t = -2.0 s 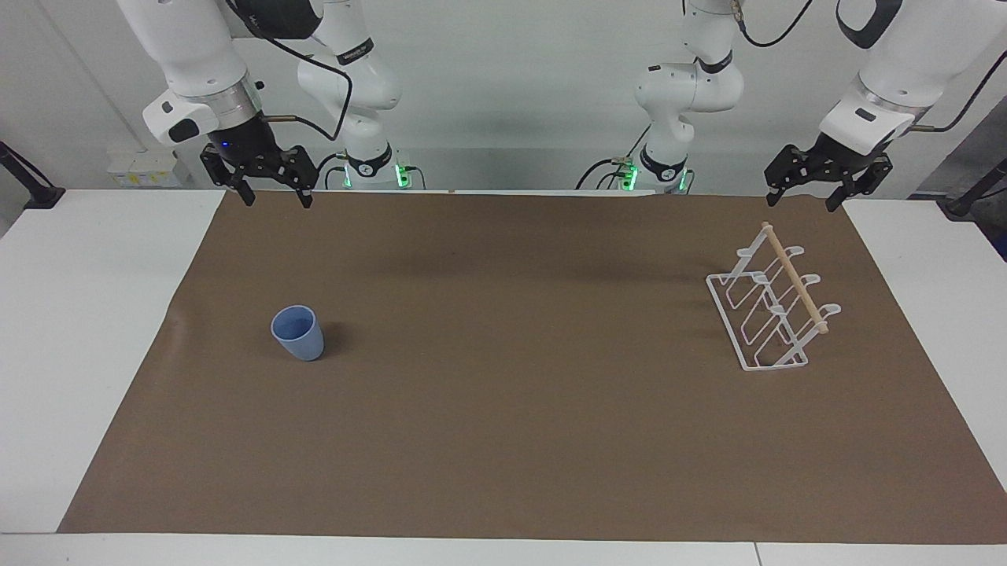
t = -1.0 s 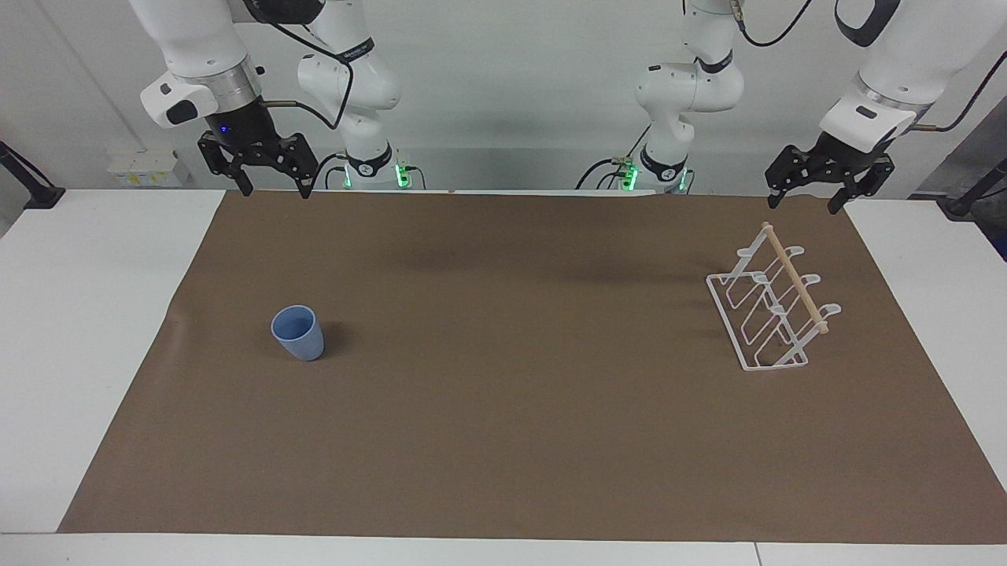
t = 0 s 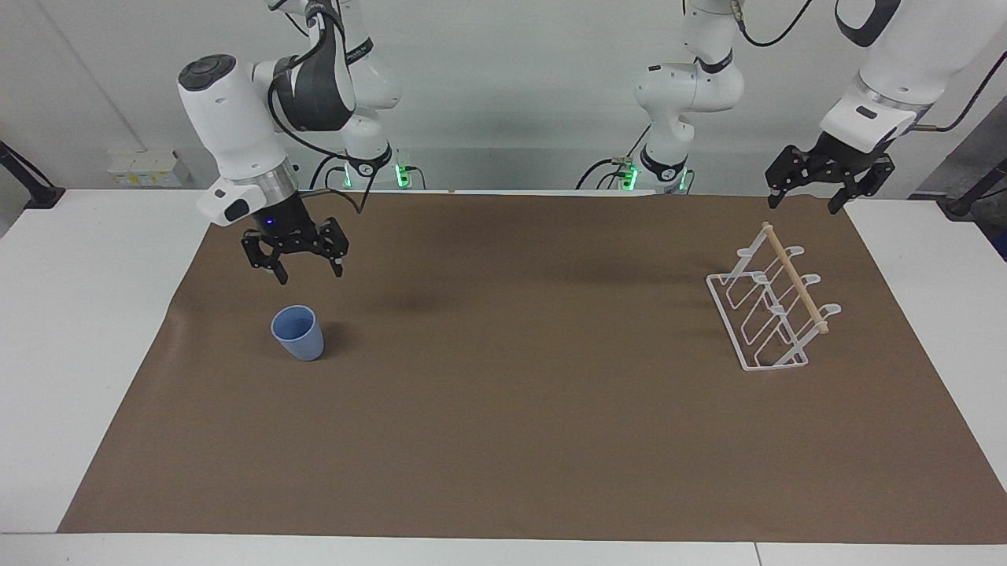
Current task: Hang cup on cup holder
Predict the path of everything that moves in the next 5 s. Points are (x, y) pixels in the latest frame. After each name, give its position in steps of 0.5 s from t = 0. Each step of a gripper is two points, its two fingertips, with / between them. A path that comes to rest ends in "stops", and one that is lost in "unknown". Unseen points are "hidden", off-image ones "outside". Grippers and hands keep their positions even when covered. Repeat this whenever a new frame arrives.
blue cup: (297, 333) (297, 333) (297, 333) (299, 335) (300, 337) (303, 338) (286, 298) (270, 242) (292, 239) (343, 233) (430, 218)
robot's left gripper: (776, 204)/(832, 208) (775, 204)/(831, 208) (773, 204)/(829, 208) (772, 204)/(828, 208) (767, 203)/(824, 208) (767, 203)/(823, 208) (767, 203)/(823, 208) (766, 203)/(822, 208) (766, 202)/(822, 208) (755, 201)/(811, 208) (721, 192)/(776, 213)
robot's right gripper: (287, 281)/(338, 274) (294, 319)/(342, 312) (305, 333)/(350, 324) (308, 332)/(346, 324) (321, 332)/(325, 331) (318, 330)/(321, 329) (303, 286)/(306, 285) (284, 223)/(287, 223) (302, 220)/(305, 219) (355, 216)/(358, 215) (440, 202)/(443, 201)

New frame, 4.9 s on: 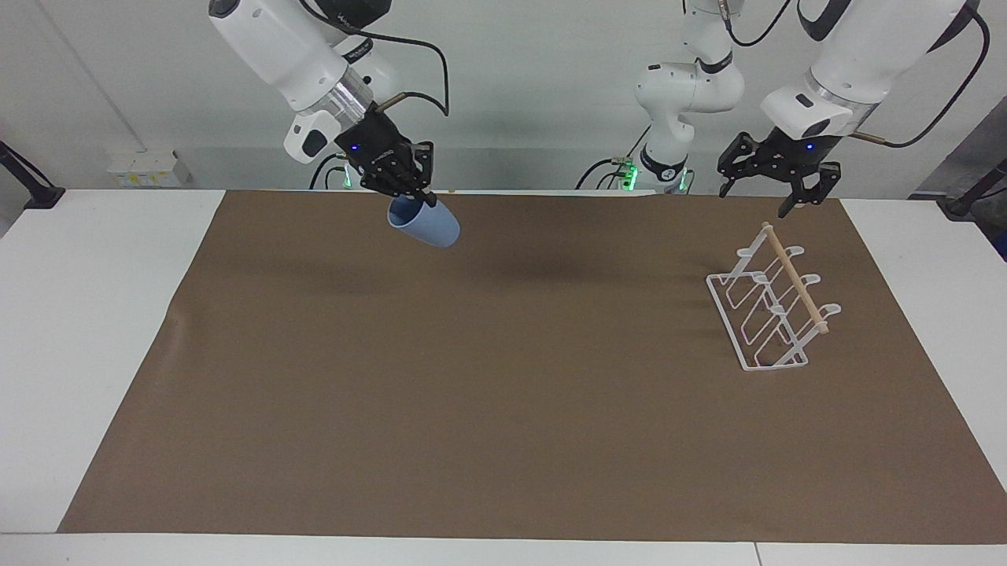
blue cup: (423, 220) (486, 200) (529, 188) (556, 195) (567, 200) (570, 201) (568, 201) (568, 201) (572, 202) (594, 210) (648, 227)
robot's left gripper: (725, 194)/(780, 212) (679, 180)/(726, 210) (653, 175)/(685, 215) (625, 176)/(639, 217) (595, 179)/(605, 216) (589, 182)/(602, 217) (570, 190)/(586, 225) (570, 199)/(583, 226) (572, 197)/(584, 225) (597, 210)/(611, 237) (656, 230)/(672, 255)
robot's right gripper: (432, 204)/(435, 203) (492, 186)/(495, 185) (535, 173)/(538, 173) (561, 183)/(563, 182) (576, 190)/(578, 189) (576, 190)/(578, 190) (575, 191)/(578, 190) (575, 191)/(577, 190) (571, 192)/(578, 191) (556, 196)/(577, 194) (498, 195)/(520, 192)

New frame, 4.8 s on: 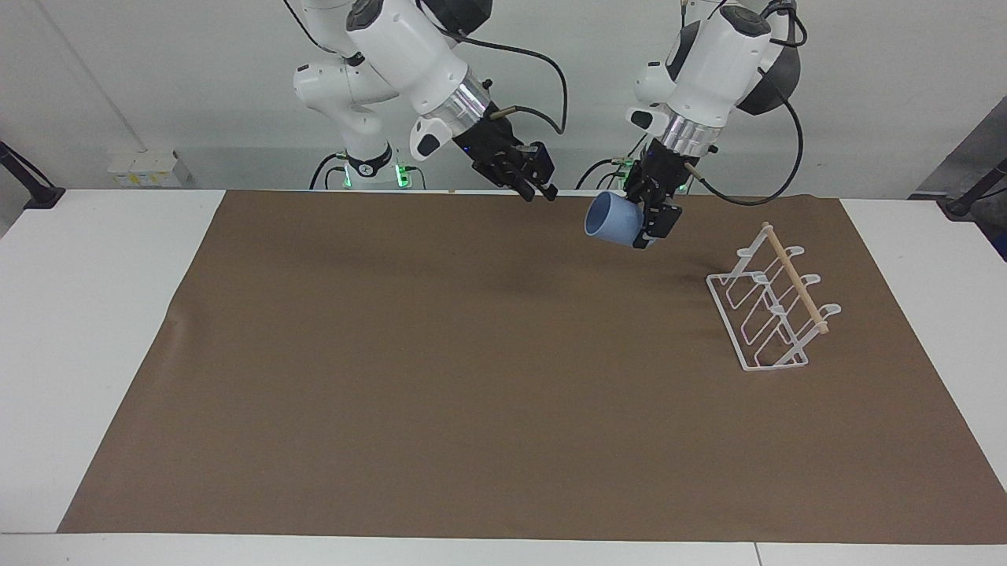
blue cup: (618, 222) (690, 235) (752, 239) (798, 252) (812, 268) (814, 276) (814, 282) (789, 306) (765, 326) stops
robot's left gripper: (625, 221)/(638, 246) (702, 234)/(718, 257) (770, 231)/(786, 255) (815, 239)/(833, 264) (830, 251)/(849, 276) (824, 260)/(841, 284) (827, 266)/(844, 291) (825, 266)/(843, 292) (824, 262)/(846, 293) (814, 247)/(846, 275) (772, 226)/(816, 250)
robot's right gripper: (533, 198)/(554, 196) (455, 197)/(478, 190) (396, 211)/(423, 206) (315, 214)/(344, 211) (284, 208)/(321, 206) (263, 205)/(319, 203) (266, 214)/(324, 211) (265, 216)/(322, 216) stops

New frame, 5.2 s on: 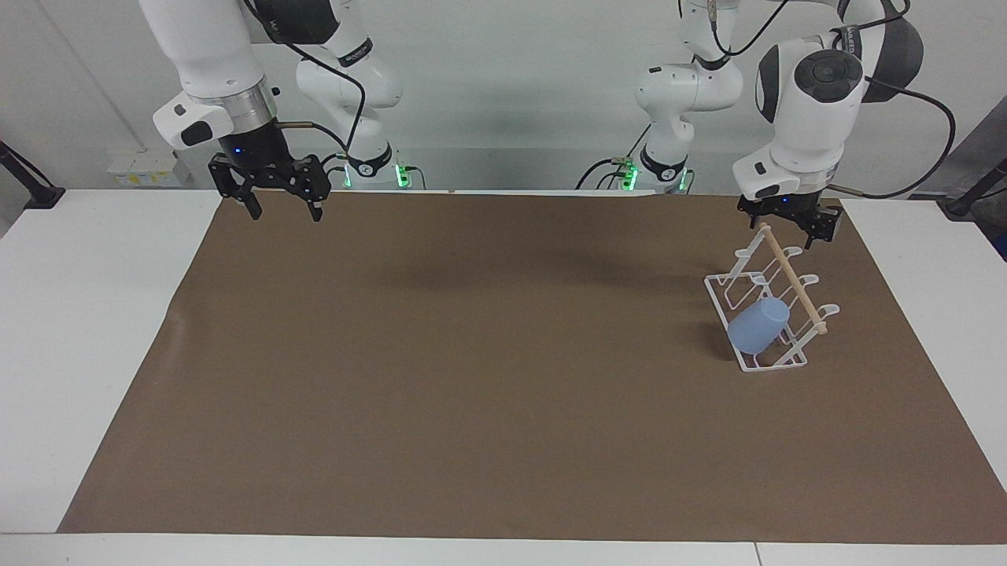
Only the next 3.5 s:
robot's left gripper: (758, 224)/(809, 242) (737, 208)/(793, 216) (737, 196)/(793, 200) (752, 190)/(809, 194) (760, 189)/(816, 194) (761, 192)/(819, 197) (762, 194)/(821, 199) (756, 188)/(814, 193)

